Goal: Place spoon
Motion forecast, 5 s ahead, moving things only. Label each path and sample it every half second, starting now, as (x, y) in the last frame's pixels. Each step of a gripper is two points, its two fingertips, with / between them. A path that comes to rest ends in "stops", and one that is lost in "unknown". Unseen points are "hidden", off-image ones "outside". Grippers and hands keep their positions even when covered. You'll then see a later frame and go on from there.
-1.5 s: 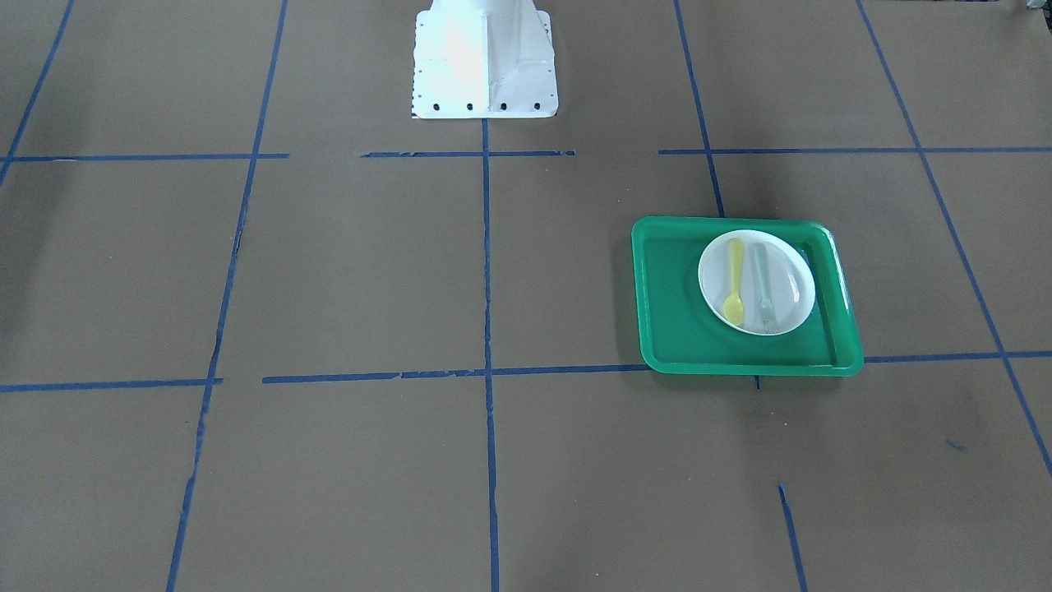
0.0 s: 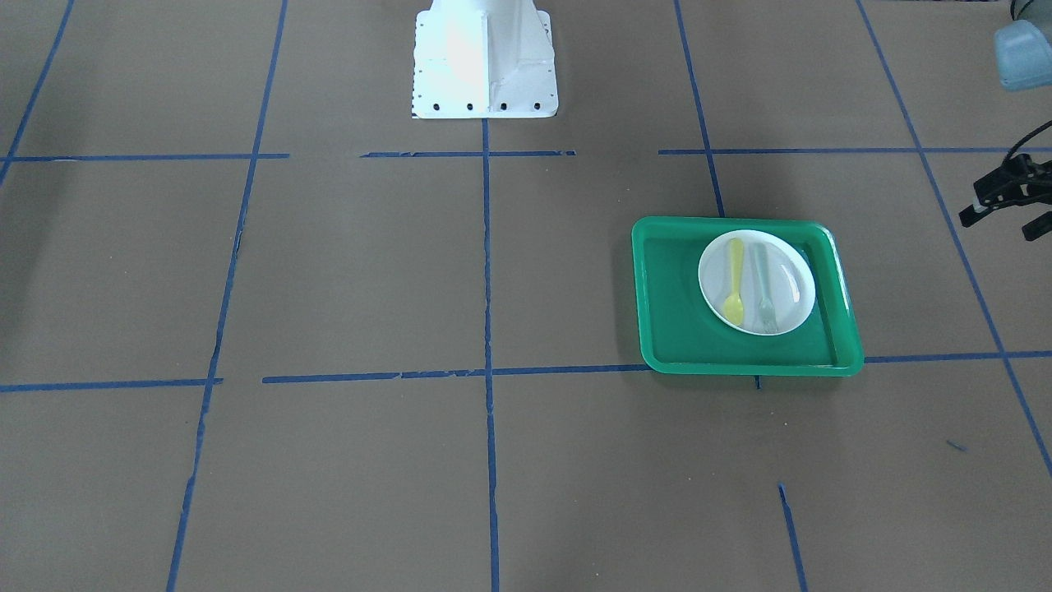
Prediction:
yellow plastic spoon: (735, 285) (735, 285) (735, 285) (735, 285) (735, 285) (735, 285) (735, 285) (734, 284) (727, 280) (711, 279) (682, 283)
robot's left gripper: (1028, 238)/(969, 224) (899, 267)/(837, 261) (806, 294)/(751, 289) (779, 299)/(733, 294) (771, 303)/(730, 297) (759, 301)/(719, 295) (752, 300)/(715, 295) (746, 298)/(715, 294) (728, 294)/(723, 293) (714, 284)/(709, 283) (680, 294)/(675, 294)

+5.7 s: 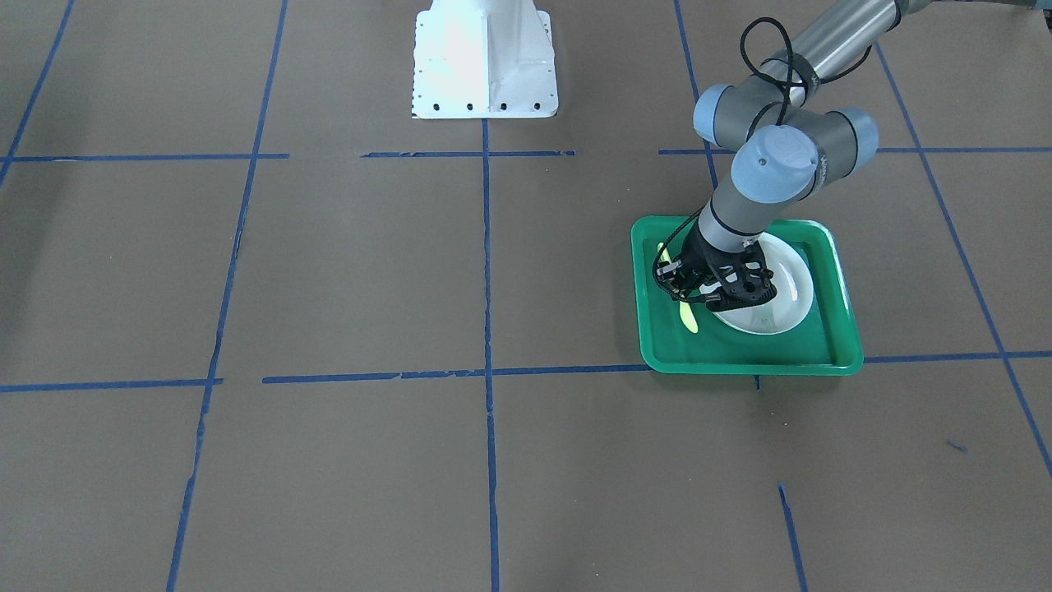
robot's left gripper: (676, 303)/(671, 304) (680, 308)/(674, 308) (696, 302)/(661, 304) (818, 310)/(767, 313) outside/(1019, 295) outside outside outside outside outside outside

